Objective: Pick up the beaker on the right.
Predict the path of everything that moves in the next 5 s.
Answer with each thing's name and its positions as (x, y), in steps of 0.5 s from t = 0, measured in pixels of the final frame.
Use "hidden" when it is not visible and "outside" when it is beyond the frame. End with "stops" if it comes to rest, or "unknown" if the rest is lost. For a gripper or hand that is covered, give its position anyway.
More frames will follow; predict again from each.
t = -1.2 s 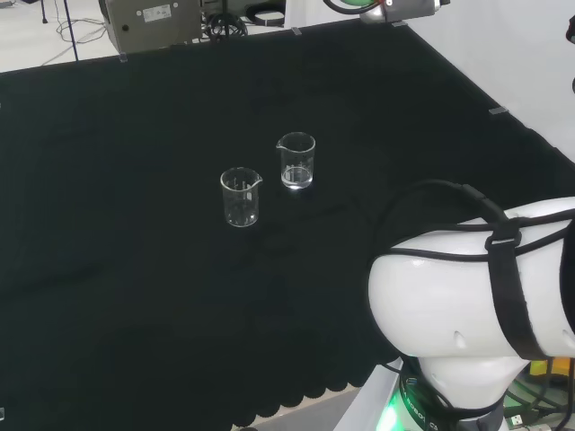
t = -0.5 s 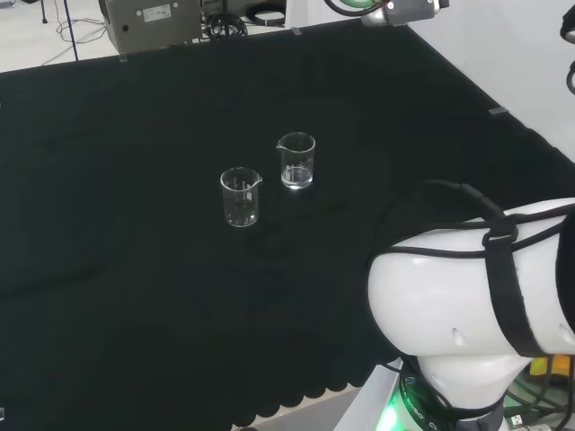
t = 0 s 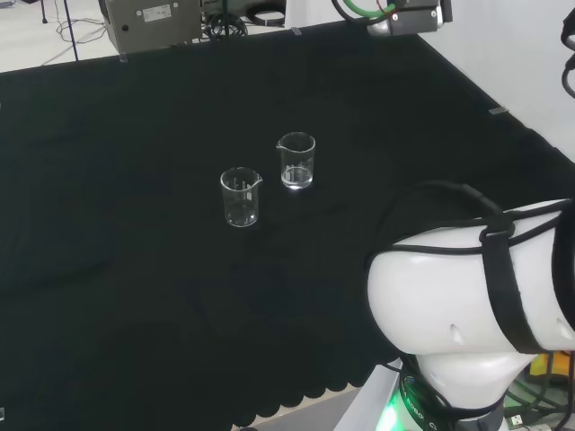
robot's hand: outside outside (319, 32) (315, 74) (322, 87) (313, 122) (311, 129) (309, 135) (306, 137) (301, 139) (300, 143)

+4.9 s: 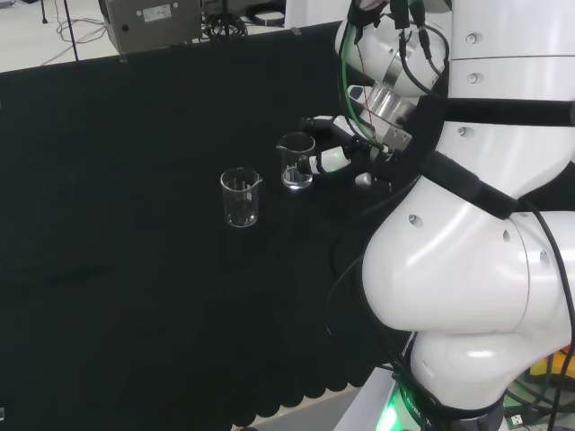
glass beaker with liquid: (296, 161) (296, 161) (296, 161) (296, 161) (296, 161) (296, 161) (296, 161) (295, 161) (293, 162) (296, 157) (304, 140)
robot's hand: (300, 142) (302, 150) (298, 150) (295, 151) (290, 150) (288, 150) (284, 152) (281, 151) (279, 157) (281, 151) (289, 133)

